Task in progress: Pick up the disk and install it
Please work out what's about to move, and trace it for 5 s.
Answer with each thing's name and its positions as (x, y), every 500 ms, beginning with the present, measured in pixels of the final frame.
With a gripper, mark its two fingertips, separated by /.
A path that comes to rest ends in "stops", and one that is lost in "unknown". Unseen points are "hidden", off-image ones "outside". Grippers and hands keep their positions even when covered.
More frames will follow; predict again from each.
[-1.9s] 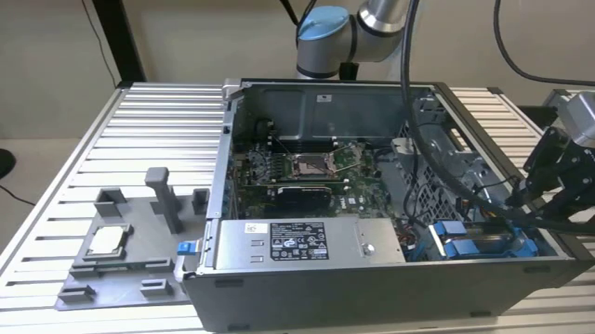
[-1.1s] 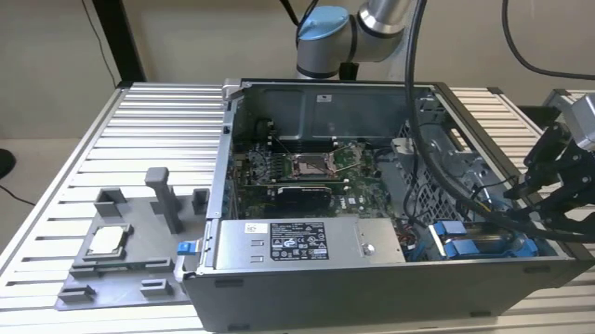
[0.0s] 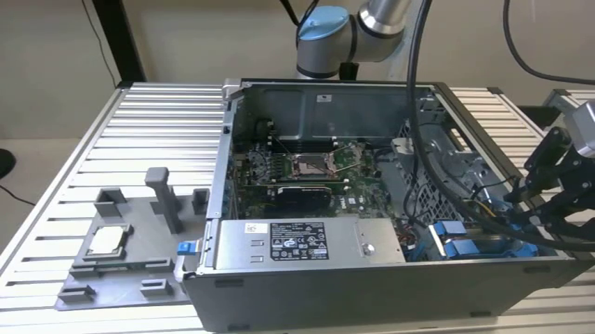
black cable connector: (512, 202) (512, 203) (511, 204) (511, 204) (510, 204) (509, 203) (505, 204) (499, 204) (494, 205) (488, 205) (483, 206)
gripper: (517, 173)/(536, 235) (518, 206)/(518, 206) (517, 206)/(517, 206) (516, 205)/(516, 205) (516, 205)/(516, 205) (516, 205)/(516, 205) (515, 202)/(515, 202) (509, 202)/(509, 202) (502, 203)/(502, 203) (495, 206)/(495, 206) (489, 211)/(489, 211)

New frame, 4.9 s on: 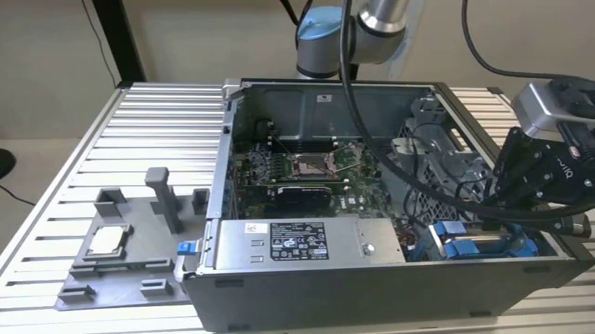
black cable connector: (483, 206) (479, 206) (474, 206) (470, 207) (467, 207) stops

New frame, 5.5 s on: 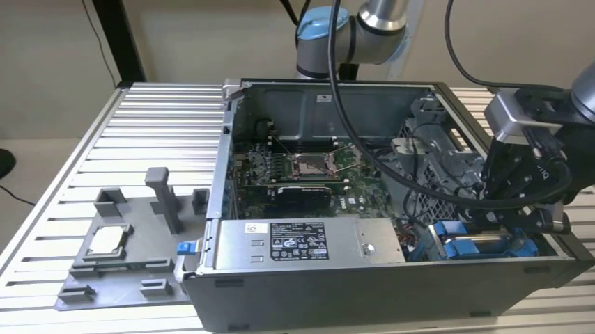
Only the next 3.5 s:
gripper: (482, 215)/(482, 215) (481, 216)/(481, 216) (480, 217)/(480, 217) (478, 219)/(478, 219) (478, 220)/(478, 220) (478, 182)/(501, 241) (486, 170)/(511, 230) (494, 158)/(522, 219)

